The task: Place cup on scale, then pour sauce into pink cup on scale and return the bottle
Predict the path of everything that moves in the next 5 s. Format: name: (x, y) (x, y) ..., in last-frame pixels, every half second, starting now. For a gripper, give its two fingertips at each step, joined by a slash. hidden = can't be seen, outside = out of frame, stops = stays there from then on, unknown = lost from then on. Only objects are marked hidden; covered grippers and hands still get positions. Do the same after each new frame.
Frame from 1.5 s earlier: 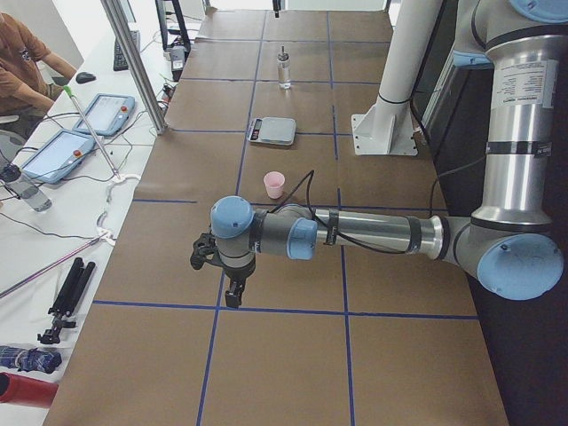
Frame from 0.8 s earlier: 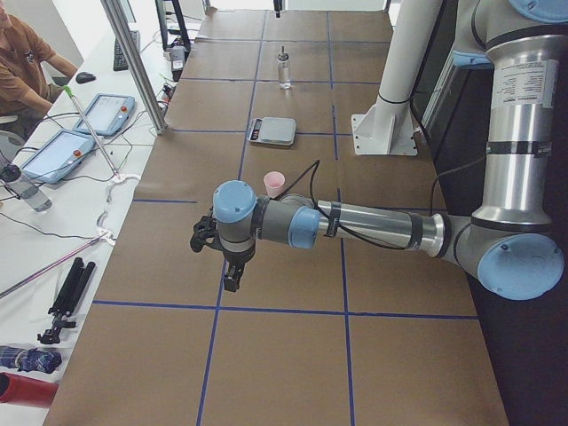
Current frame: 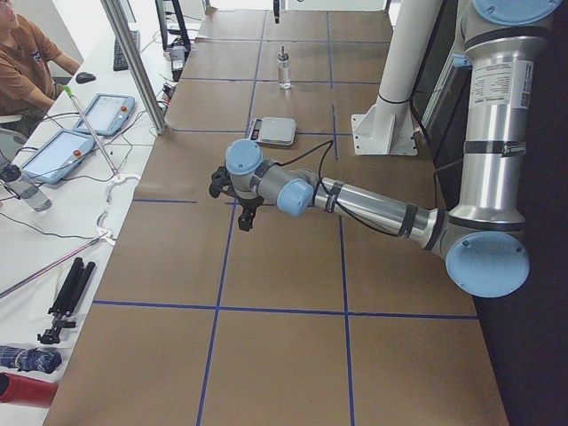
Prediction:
pink cup: hidden hidden hidden (274, 185) (274, 176) (274, 154) (274, 132) (273, 117) stops
robot's left gripper: (250, 225)/(260, 201) (275, 189)/(282, 168) (273, 193)/(280, 173) (270, 197)/(275, 179) (270, 197)/(274, 184) (273, 187)/(274, 187) (272, 147)/(272, 146) (275, 120)/(275, 120) (276, 121)/(276, 120) (276, 124)/(276, 123) (275, 120)/(276, 111)
robot's right gripper: (280, 25)/(280, 20) (278, 29)/(278, 24) (278, 30)/(278, 25) (278, 30)/(278, 25) (279, 30)/(279, 25) (279, 30)/(279, 25) (278, 30)/(277, 26) (277, 33)/(276, 28) (277, 34)/(276, 29) (277, 35)/(276, 30) (279, 39)/(277, 34)

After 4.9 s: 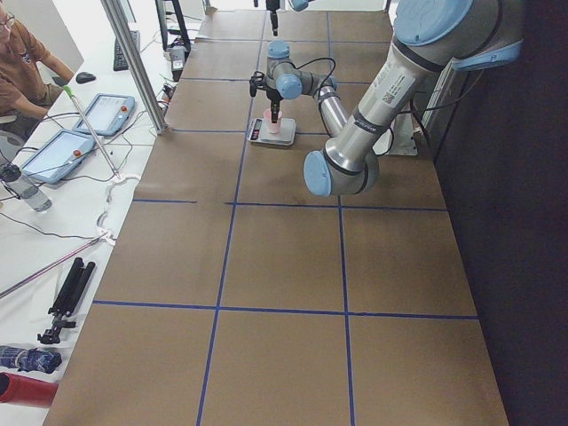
robot's left gripper: (276, 122)/(276, 116) (265, 111)/(266, 98) (254, 102)/(256, 88) (259, 104)/(260, 89) stops
robot's right gripper: (278, 37)/(277, 32) (284, 43)/(282, 38) (298, 58)/(295, 53) (301, 69)/(300, 63) (302, 74)/(301, 67) (296, 72)/(296, 64) (291, 74)/(292, 66) (289, 77)/(289, 68) (289, 78)/(289, 69) (288, 81)/(288, 72) (286, 81)/(285, 72)

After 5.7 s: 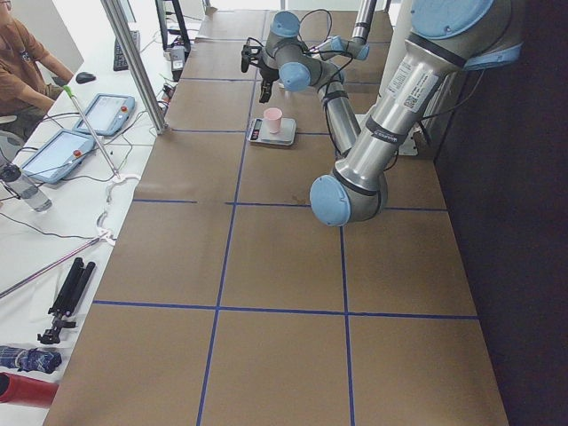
robot's left gripper: (263, 102)/(264, 87) (263, 103)/(264, 88) (264, 112)/(267, 98) (261, 122)/(264, 108) (260, 129)/(264, 115) stops
robot's right gripper: (283, 80)/(282, 73) (274, 78)/(274, 70) (269, 87)/(268, 77) (265, 91)/(264, 79) (267, 90)/(265, 77) (270, 90)/(266, 77) (273, 91)/(269, 78) (274, 94)/(269, 81) (271, 92)/(267, 79) (269, 90)/(265, 78) (266, 93)/(262, 81)

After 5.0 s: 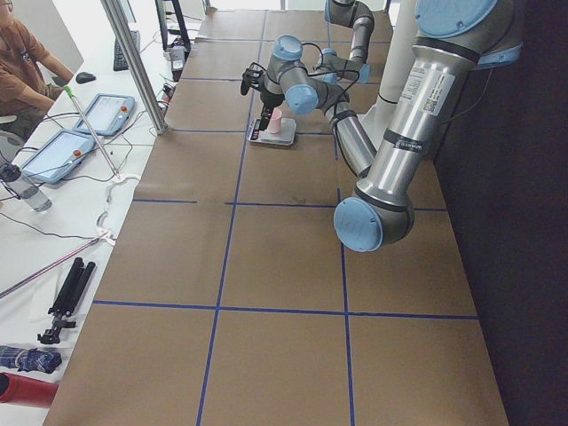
robot's right gripper: (266, 93)/(261, 81) (265, 89)/(260, 79) (262, 85)/(258, 76) (261, 80)/(257, 70) (262, 73)/(257, 64) (262, 69)/(258, 59) (265, 70)/(261, 57) (267, 75)/(264, 61) (273, 84)/(271, 74) (275, 80)/(276, 74) (276, 77)/(278, 70)

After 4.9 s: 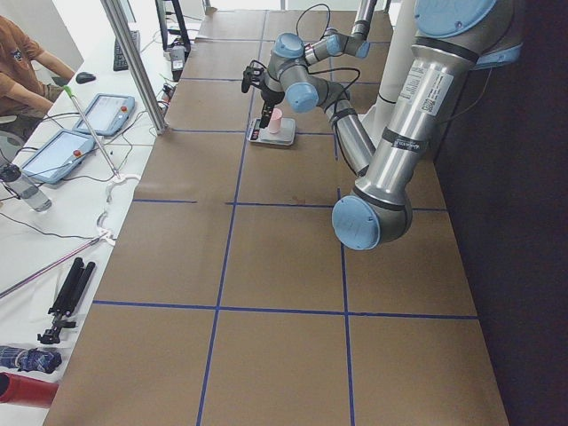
robot's right gripper: (276, 78)/(278, 71) (275, 77)/(278, 71) (275, 77)/(278, 70) (277, 77)/(280, 70) (280, 78)/(283, 72) (281, 78)/(284, 72) (282, 78)/(285, 72) (284, 80)/(287, 71) (289, 81)/(292, 72) (301, 78)/(302, 68) (308, 71)/(308, 62)

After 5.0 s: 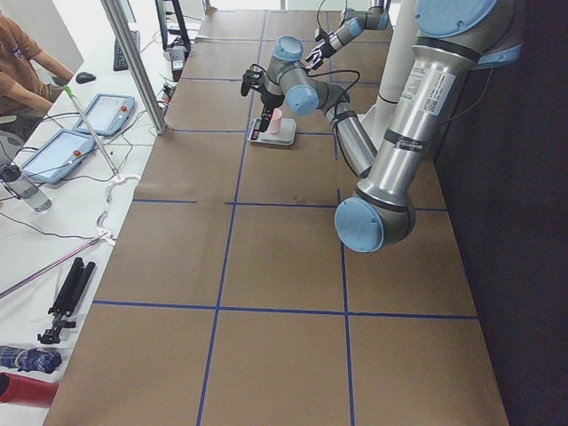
robot's left gripper: (262, 132)/(267, 116) (251, 152)/(259, 137) (228, 188)/(240, 173) (213, 218)/(230, 198) (227, 245)/(242, 222) (244, 261)/(256, 235) (246, 261)/(257, 235) (245, 270)/(255, 243) (239, 303)/(247, 271) (236, 318)/(243, 284) (236, 318)/(244, 286)
robot's right gripper: (308, 71)/(308, 62) (303, 66)/(303, 56) (292, 48)/(291, 39) (276, 22)/(273, 14) (268, 7)/(264, 0) (270, 6)/(267, 0) (271, 6)/outside (274, 7)/(271, 1) stops

